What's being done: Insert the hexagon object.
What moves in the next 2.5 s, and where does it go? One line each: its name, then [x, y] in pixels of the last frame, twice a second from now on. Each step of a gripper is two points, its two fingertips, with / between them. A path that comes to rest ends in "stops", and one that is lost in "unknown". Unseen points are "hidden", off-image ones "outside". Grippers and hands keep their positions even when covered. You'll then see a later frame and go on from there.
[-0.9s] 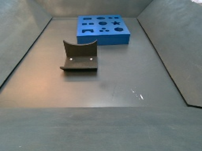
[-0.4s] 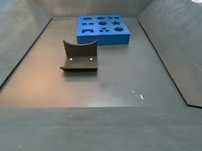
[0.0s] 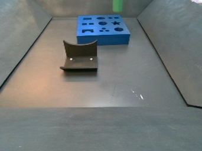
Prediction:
green hexagonal peg: [118, 1] [124, 16] [121, 18] [119, 21] [117, 24] [116, 26]
robot gripper: outside [119, 12]/[130, 14] [116, 14]/[127, 15] [114, 17]/[125, 19] [112, 21]/[123, 23] [111, 24]/[122, 26]

